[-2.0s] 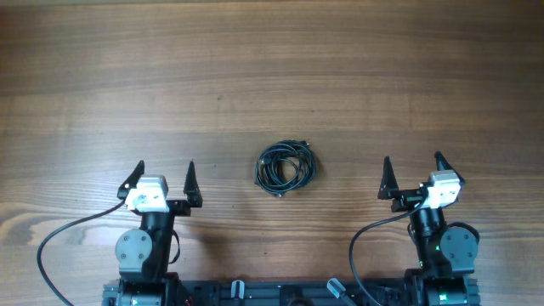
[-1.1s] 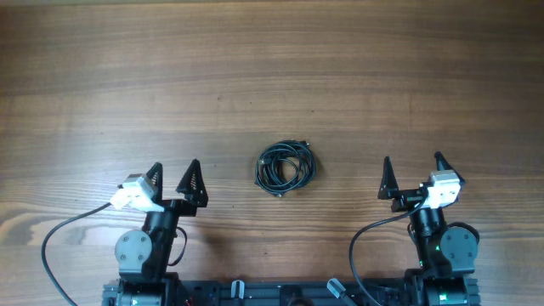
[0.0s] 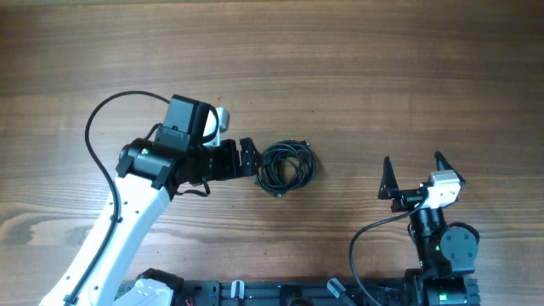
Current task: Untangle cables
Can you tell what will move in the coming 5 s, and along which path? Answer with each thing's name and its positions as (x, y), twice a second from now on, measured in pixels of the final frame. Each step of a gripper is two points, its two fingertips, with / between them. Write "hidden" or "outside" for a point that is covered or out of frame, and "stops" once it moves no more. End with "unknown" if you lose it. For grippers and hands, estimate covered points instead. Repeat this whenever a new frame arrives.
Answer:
black USB cable: (286, 166) (286, 166) (283, 166) (286, 150) (293, 115) (297, 109) (299, 127) (311, 137) (310, 131) (317, 136) (323, 143)
robot's left gripper: (223, 168)/(261, 161) (228, 190)/(259, 182) (248, 176)/(257, 173) (261, 153)/(261, 153) (278, 108)/(278, 108) (274, 113)/(274, 113) (282, 140)/(282, 139) (294, 145)/(294, 145) (291, 138)/(291, 138) (301, 147)/(301, 147) (273, 136)/(290, 126)
robot's right gripper: (388, 158)/(435, 153) (387, 158)/(435, 153) (387, 158)/(435, 153) (387, 158)/(435, 153) (387, 158)/(435, 153) (387, 158)/(435, 153) (366, 182)/(392, 154) (347, 145)/(355, 149) (337, 153)/(339, 162) (340, 146)/(340, 150) (342, 148)/(342, 148)

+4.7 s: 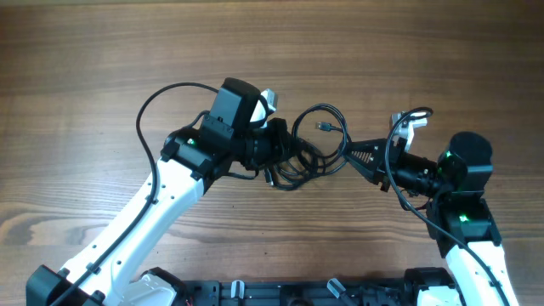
black USB cable: (321, 139) (325, 146) (311, 139) (293, 129) (330, 120) (341, 117) (353, 115) (342, 107) (319, 106) (316, 122) (321, 122)
robot's left gripper: (300, 147)/(301, 147) (269, 134)/(293, 119) (291, 135)/(310, 145) (260, 118)/(260, 118) (219, 128)/(248, 110) (243, 133)/(267, 103) (283, 151)/(305, 119) (313, 133)/(313, 132) (249, 106)/(249, 106) (186, 109)/(187, 109) (172, 112)/(180, 104)
robot's right gripper: (340, 147)/(340, 148) (341, 153)/(341, 153) (334, 157)/(334, 157) (337, 157)/(337, 157) (348, 119)/(348, 119) (392, 101)/(391, 101) (398, 92)/(397, 92) (395, 91)/(394, 91) (369, 110)/(369, 110) (417, 136)/(417, 136) (431, 140)/(432, 140)

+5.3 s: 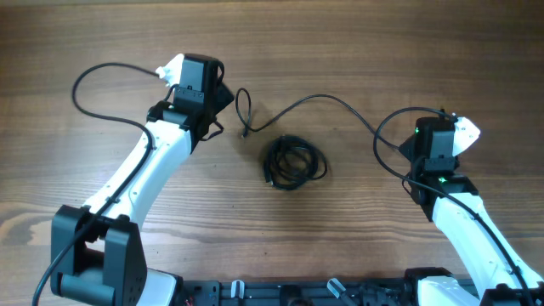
black USB cable: (327, 113) (327, 112) (309, 120) (329, 118) (336, 121) (336, 122) (362, 115) (478, 94) (507, 90) (478, 49) (449, 19)
robot's left gripper: (201, 103)/(221, 87) (242, 105)/(246, 102) (180, 88)/(181, 88) (165, 106)/(194, 91) (175, 112)/(211, 94) stops
robot's right gripper: (430, 140)/(431, 141) (422, 138)/(422, 138) (426, 139)/(427, 139) (428, 136)/(438, 144) (350, 123)/(382, 123) (340, 107)/(361, 99) (347, 79)/(347, 79) (510, 7)/(518, 21) (517, 68)/outside (489, 90)/(489, 91) outside/(437, 15)

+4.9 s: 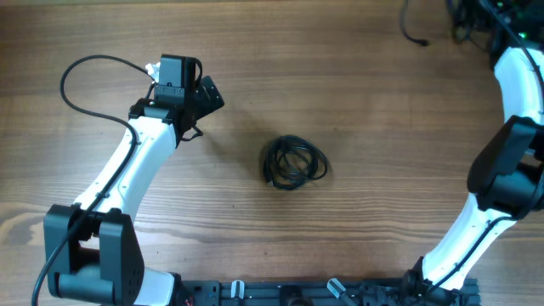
black USB cable: (455, 17) (425, 25) (429, 24) stops
robot's left gripper: (176, 112)/(211, 94) (176, 112)/(211, 94) (176, 112)/(211, 94) (176, 112)/(212, 94) (176, 112)/(212, 94) (176, 112)/(212, 94) (176, 112)/(212, 94) (176, 112)/(212, 94) (206, 153)/(239, 136) (203, 173)/(239, 156) (198, 170)/(234, 153)
robot's right gripper: outside (445, 27)/(468, 54) (418, 16)/(434, 45) outside/(410, 11) (358, 34)/(382, 53) outside/(387, 20) (346, 87)/(375, 104) (292, 148)/(333, 138) (291, 151)/(317, 147) (294, 158)/(310, 155) (295, 164)/(296, 164)

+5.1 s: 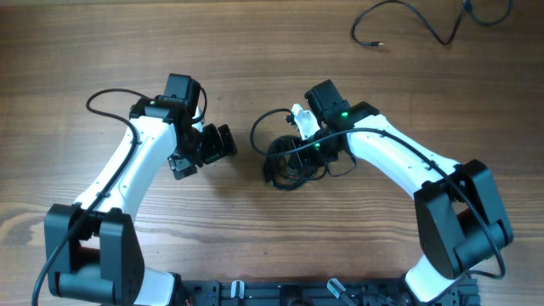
black cable bundle: (294, 162) (294, 162) (292, 161) (287, 153) (285, 144) (285, 144) (285, 143) (284, 144) (284, 144) (283, 143) (279, 137)
robot's right gripper: (291, 164)/(292, 164) (286, 175)/(308, 165) (295, 169)/(295, 169) (283, 103)/(284, 103) (278, 44)/(278, 44) outside (348, 78)/(349, 78) (318, 106)/(353, 110) (274, 116)/(297, 121) (271, 109)/(288, 116) (270, 110)/(270, 111)

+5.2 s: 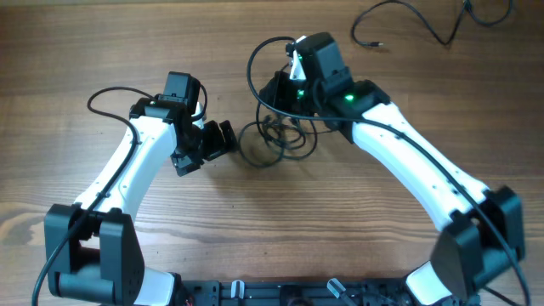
black cable bundle: (278, 135) (276, 117) (278, 88) (294, 110) (282, 115) (275, 116) (273, 116) (272, 115) (267, 114) stops
robot's left gripper: (201, 166)/(237, 149) (201, 166)/(237, 149) (201, 166)/(237, 148) (231, 160)/(262, 148) (255, 138)/(276, 149) (254, 122)/(273, 133) (256, 128)/(267, 133) (258, 129)/(258, 129) (246, 123)/(246, 123) stops
robot's right gripper: (263, 93)/(263, 93) (262, 57)/(264, 57) (263, 39)/(263, 39) (309, 82)/(309, 82) (286, 81)/(286, 81) (265, 88)/(265, 88) (274, 70)/(274, 70) (281, 67)/(299, 92) (291, 123)/(332, 137) (283, 151)/(303, 155) (283, 156)/(285, 157)

